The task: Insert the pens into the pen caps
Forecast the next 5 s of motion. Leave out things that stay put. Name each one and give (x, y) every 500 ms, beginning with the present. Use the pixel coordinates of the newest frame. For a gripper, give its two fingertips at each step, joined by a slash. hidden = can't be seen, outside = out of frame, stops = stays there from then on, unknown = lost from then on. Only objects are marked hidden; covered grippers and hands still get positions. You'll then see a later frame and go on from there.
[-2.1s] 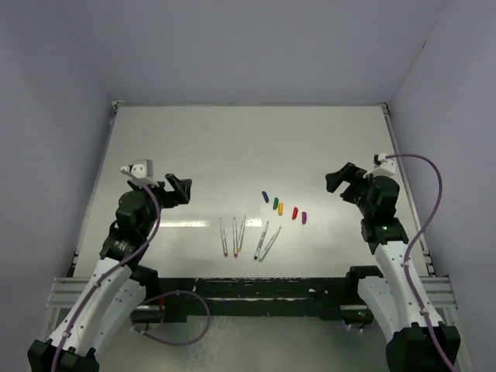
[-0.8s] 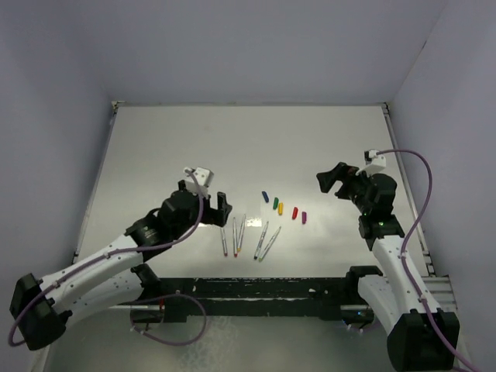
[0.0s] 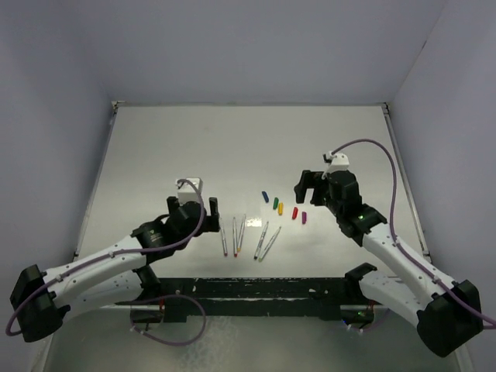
robot's left gripper: (191, 213)/(218, 214) (199, 225)/(224, 225) (209, 230)/(227, 231) (210, 234)/(227, 236) (210, 235)/(227, 236) (210, 238)/(224, 239) (211, 240)/(220, 240) (218, 235)/(224, 235) (219, 236)/(224, 236) (219, 240)/(224, 240) (221, 242)/(222, 242)
robot's right gripper: (296, 187)/(322, 186) (302, 191)/(328, 192) (304, 192)/(329, 194) (304, 191)/(330, 193) (304, 193)/(329, 195) stops

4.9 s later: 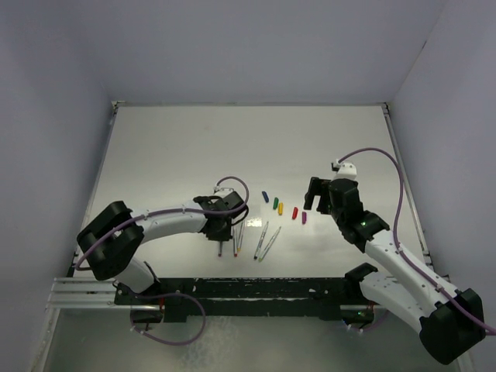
white pen with purple end: (222, 236) (221, 236) (215, 233) (222, 227) (236, 225) (244, 224) (246, 226) (248, 226) (252, 226) (263, 224) (267, 218)
purple pen cap: (304, 218) (304, 218) (304, 218) (304, 218) (304, 218) (305, 218) (306, 219) (304, 211) (301, 197) (285, 182) (275, 181)
robot's left gripper: (219, 242)/(223, 242) (221, 242)/(221, 242) (214, 235)/(214, 235) (220, 227)/(220, 227) (238, 228)/(238, 228) (245, 229)/(245, 229) (246, 229)/(246, 229) (245, 229)/(245, 229) (251, 229)/(251, 229) (266, 228)/(266, 228) (267, 221)/(267, 221)
robot's right gripper: (307, 195)/(332, 197) (308, 195)/(331, 197) (314, 202)/(327, 204) (309, 208)/(315, 209) (303, 212)/(308, 213) (304, 215)/(309, 215) (304, 214)/(308, 215) (307, 216)/(307, 216) (304, 196)/(304, 196) (285, 175)/(285, 175) (275, 177)/(275, 177)

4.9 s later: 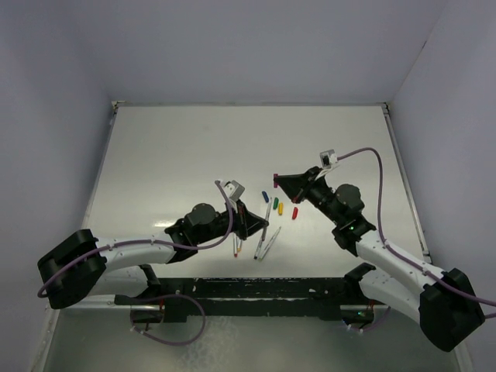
white pen with purple end: (267, 219) (267, 215) (269, 212) (269, 211) (269, 210) (267, 209) (265, 207) (258, 203) (246, 199) (228, 192) (219, 187)
purple pen cap: (275, 181) (274, 181) (272, 182) (272, 184) (271, 186) (269, 189) (267, 188) (259, 186) (248, 181) (229, 174) hidden
robot's left gripper: (268, 222)/(268, 222) (267, 218)/(267, 218) (269, 215)/(269, 215) (269, 215)/(269, 215) (269, 214)/(269, 214) (268, 209)/(268, 209) (266, 207)/(266, 207) (259, 203)/(259, 203) (249, 201)/(249, 201) (225, 198)/(225, 198) (218, 188)/(218, 188)
robot's right gripper: (276, 177)/(276, 177) (274, 178)/(274, 178) (273, 179)/(273, 179) (272, 180)/(272, 180) (272, 182)/(272, 182) (270, 186)/(270, 186) (267, 188)/(267, 188) (259, 187)/(259, 187) (254, 181)/(256, 180) (256, 179)/(269, 176) (259, 189)/(275, 186)

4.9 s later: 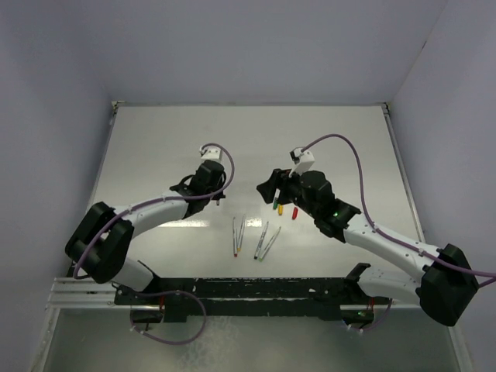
robot's left gripper: (219, 187)/(219, 187) (218, 186)/(219, 186) (216, 187)/(221, 187) (212, 185)/(223, 185) (216, 207)/(228, 209) (224, 229)/(237, 232) (227, 232)/(237, 234) (224, 235)/(231, 237) (220, 240)/(225, 242) (226, 235)/(228, 236) (232, 234)/(232, 234)
robot's right gripper: (258, 186)/(274, 183) (263, 192)/(278, 190) (265, 194)/(280, 191) (265, 194)/(281, 192) (278, 195)/(290, 194) (284, 197)/(295, 197) (285, 196)/(296, 197) (285, 197)/(296, 197) (285, 197)/(295, 198) (286, 198)/(297, 199) (293, 202)/(301, 204)

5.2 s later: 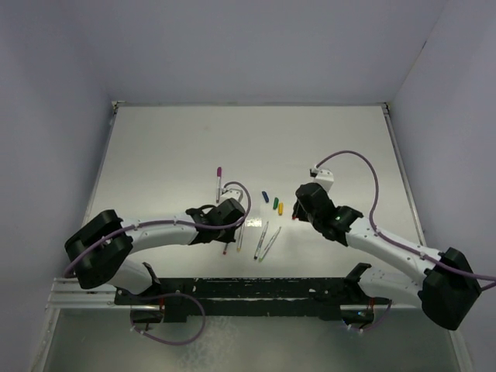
white pen with red end: (230, 236) (226, 233) (230, 230) (235, 227) (237, 226) (248, 220) (265, 210) (269, 205) stops
red pen cap: (295, 213) hidden (295, 213) (295, 213) (295, 214) (290, 203) (282, 180) (280, 175) (281, 171) (279, 173) (277, 175)
robot's left gripper: (231, 235)/(231, 235) (226, 232)/(226, 232) (230, 231)/(230, 231) (236, 227)/(236, 227) (237, 227)/(237, 227) (245, 223)/(245, 223) (265, 213)/(265, 213) (271, 205)/(271, 205) stops
robot's right gripper: (295, 206)/(302, 207) (297, 211)/(303, 212) (293, 207)/(301, 208) (293, 208)/(298, 209) (293, 209)/(296, 209) (290, 191)/(291, 192) (282, 168)/(284, 168) (281, 170)/(282, 170) (284, 165)/(285, 164) (280, 168)/(280, 168) (280, 168)/(280, 168)

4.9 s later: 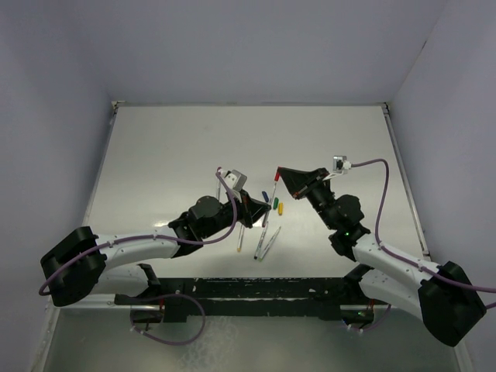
white pen with red end: (270, 204) (270, 204) (270, 205) (270, 206) (269, 205) (268, 203) (263, 202) (261, 171) (244, 170) (233, 181) (230, 184)
red pen cap: (277, 174) (277, 176) (277, 178) (277, 181) (277, 180) (272, 183) (268, 184) (262, 151) (244, 150) (234, 164) hidden
robot's left gripper: (270, 206)/(270, 206) (270, 205)/(270, 205) (270, 206)/(270, 206) (270, 207)/(270, 207) (269, 204)/(269, 204) (268, 201)/(268, 201) (263, 199)/(263, 199) (261, 169)/(261, 169) (245, 169)/(245, 169) (233, 179)/(233, 179) (231, 181)/(231, 181)
robot's right gripper: (280, 168)/(280, 168) (280, 169)/(281, 169) (279, 172)/(279, 172) (277, 176)/(278, 176) (279, 175)/(279, 175) (274, 179)/(275, 179) (268, 181)/(269, 181) (262, 209)/(262, 209) (269, 208)/(272, 207) (274, 203)/(287, 202) (276, 202)/(289, 201)

